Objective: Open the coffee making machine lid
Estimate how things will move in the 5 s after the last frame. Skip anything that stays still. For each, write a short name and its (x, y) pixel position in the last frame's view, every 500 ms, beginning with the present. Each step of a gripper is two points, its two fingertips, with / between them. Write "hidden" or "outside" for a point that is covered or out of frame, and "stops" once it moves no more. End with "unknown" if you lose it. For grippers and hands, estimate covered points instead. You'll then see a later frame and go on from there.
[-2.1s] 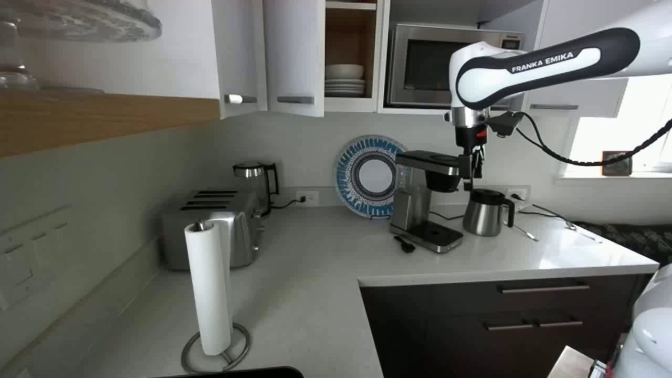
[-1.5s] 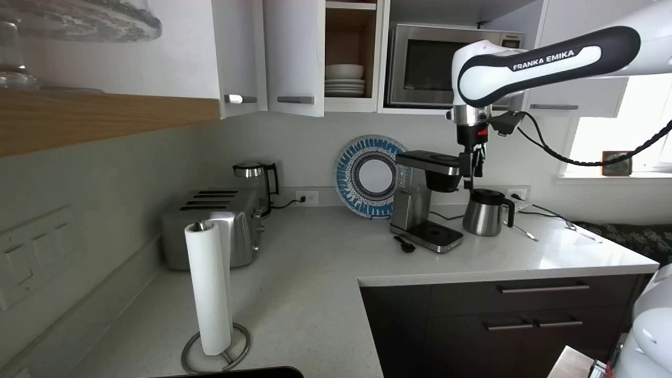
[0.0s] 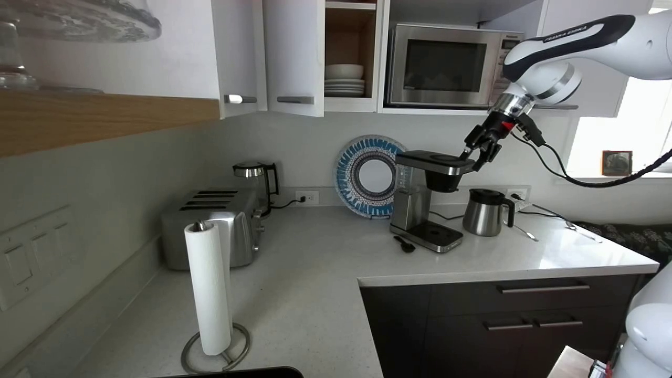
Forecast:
gripper: (475, 171)/(463, 162) (474, 174)/(461, 162) (465, 173)/(453, 158) (461, 169)/(449, 153) (460, 163)/(448, 146) (463, 164)/(449, 146) (474, 169)/(458, 152) (468, 170)/(453, 152) (468, 168)/(455, 149) (468, 167)/(455, 147) (467, 154)/(456, 134)

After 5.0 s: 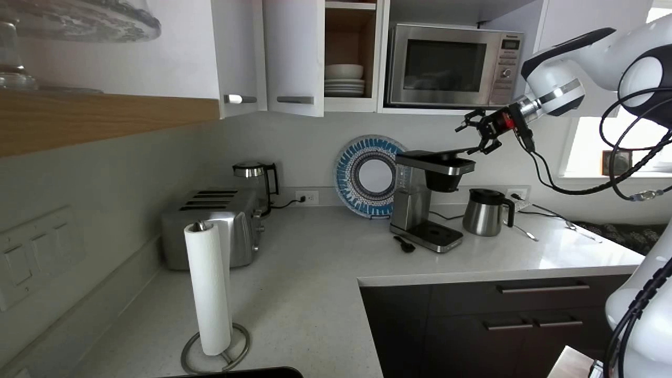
black coffee maker lid: (443, 154) (442, 150) (439, 144) (435, 139) (434, 136) (434, 137) (436, 140) (440, 145) (442, 152) (445, 157) (445, 158)
gripper: (467, 154)/(456, 134) (464, 145)/(455, 125) (457, 136)/(450, 116) (449, 125)/(444, 109) (445, 121)/(440, 106) (440, 124)/(436, 110) (451, 128)/(443, 114) (461, 137)/(451, 122) (462, 154)/(451, 137) (462, 164)/(451, 146) (472, 165)/(461, 145)

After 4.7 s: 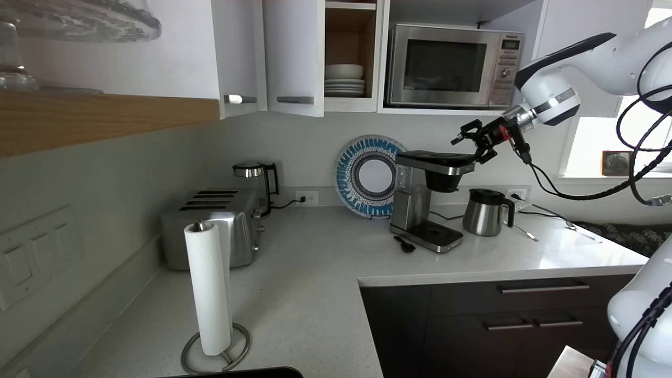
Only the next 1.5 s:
gripper: (463, 164)/(452, 146) (475, 165)/(463, 145) (499, 168)/(481, 154) (524, 148)/(502, 143)

